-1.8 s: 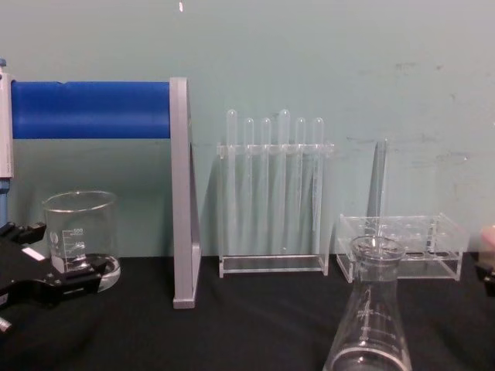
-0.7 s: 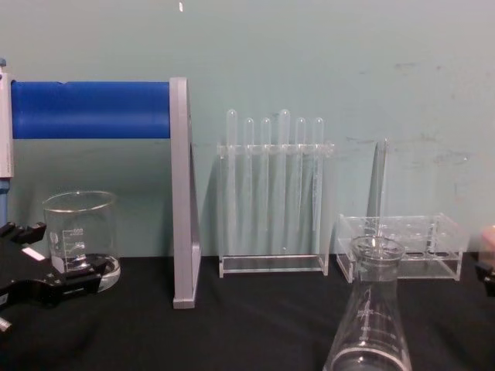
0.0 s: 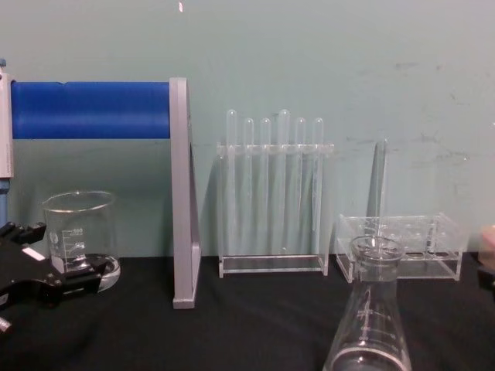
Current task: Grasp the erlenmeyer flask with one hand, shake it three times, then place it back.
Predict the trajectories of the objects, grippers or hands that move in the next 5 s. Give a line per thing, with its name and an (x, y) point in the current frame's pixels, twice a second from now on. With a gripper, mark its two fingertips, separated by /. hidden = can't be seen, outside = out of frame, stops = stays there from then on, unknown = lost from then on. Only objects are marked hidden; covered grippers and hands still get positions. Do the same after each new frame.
glass erlenmeyer flask: (370, 328) (370, 328) (370, 328) (370, 328) (370, 328) (370, 328) (370, 328) (371, 328) (378, 311) (385, 252) (385, 250)
robot's right gripper: (484, 272)/outside (463, 295)/outside (413, 306)/(466, 273) (365, 296)/(419, 265) (339, 287)/(393, 259) (334, 278)/(388, 251) (335, 278)/(386, 252) (346, 271)/(375, 257) (356, 249)/(381, 238) (369, 181)/(395, 173) (369, 180)/(395, 172)

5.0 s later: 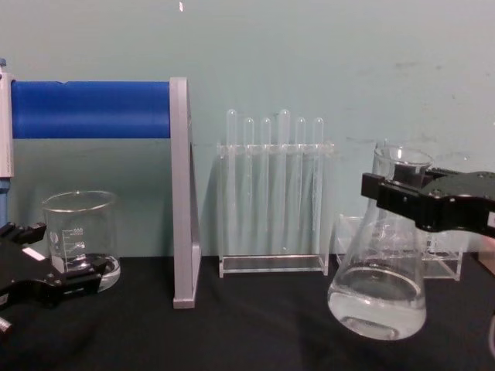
glass erlenmeyer flask: (385, 250) (357, 265) (309, 284) (311, 282) (382, 239) (418, 227) (427, 225) (387, 243) (328, 276) (316, 288) (359, 267)
robot's right gripper: (369, 180)/(395, 172) (335, 192)/(362, 182) (287, 204)/(315, 193) (289, 204)/(317, 192) (365, 171)/(391, 163) (416, 158)/(443, 151) (424, 161)/(451, 154) (366, 174)/(393, 166) (300, 202)/(328, 191) (280, 214)/(308, 200) (321, 197)/(347, 187)

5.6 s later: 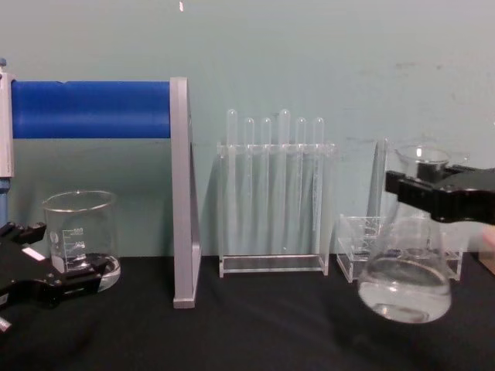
glass erlenmeyer flask: (411, 241) (421, 238) (419, 240) (366, 260) (328, 281) (310, 292) (333, 275) (395, 246) (422, 237) (429, 233) (402, 240)
robot's right gripper: (393, 176)/(419, 169) (427, 172)/(454, 165) (403, 175)/(430, 168) (343, 188)/(370, 180) (302, 208)/(329, 196) (282, 216)/(310, 202) (308, 199)/(335, 188) (373, 181)/(399, 172) (417, 171)/(443, 164) (417, 171)/(444, 165) (380, 174)/(407, 166)

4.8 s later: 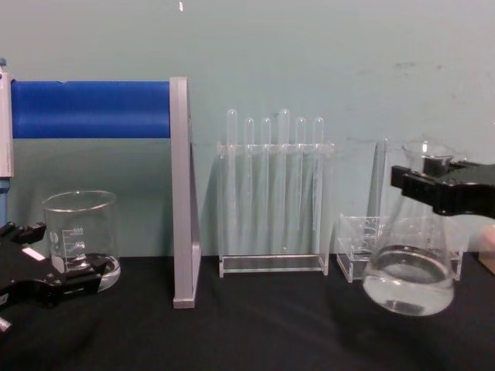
glass erlenmeyer flask: (415, 235) (382, 247) (377, 247) (365, 263) (359, 281) (354, 298) (350, 313) (350, 317) stops
robot's right gripper: (397, 171)/(424, 164) (363, 179)/(390, 171) (358, 179)/(385, 171) (343, 195)/(369, 186) (338, 218)/(364, 208) (332, 238)/(358, 228) (327, 257)/(353, 246) (326, 262)/(352, 251) (321, 267)/(356, 251) (311, 272)/(368, 246) (328, 280)/(384, 252)

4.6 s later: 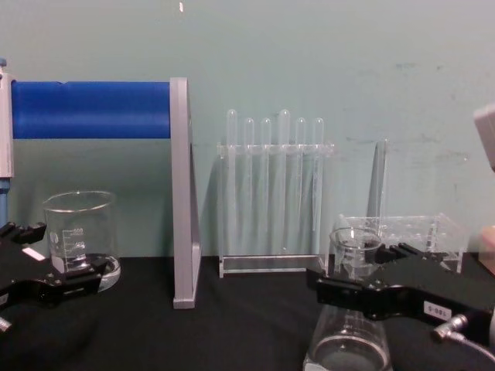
robot's right gripper: (311, 272)/(368, 246) (336, 285)/(392, 256) (386, 310)/(437, 277) (436, 262)/(493, 240) (453, 248)/outside (453, 261)/outside stops

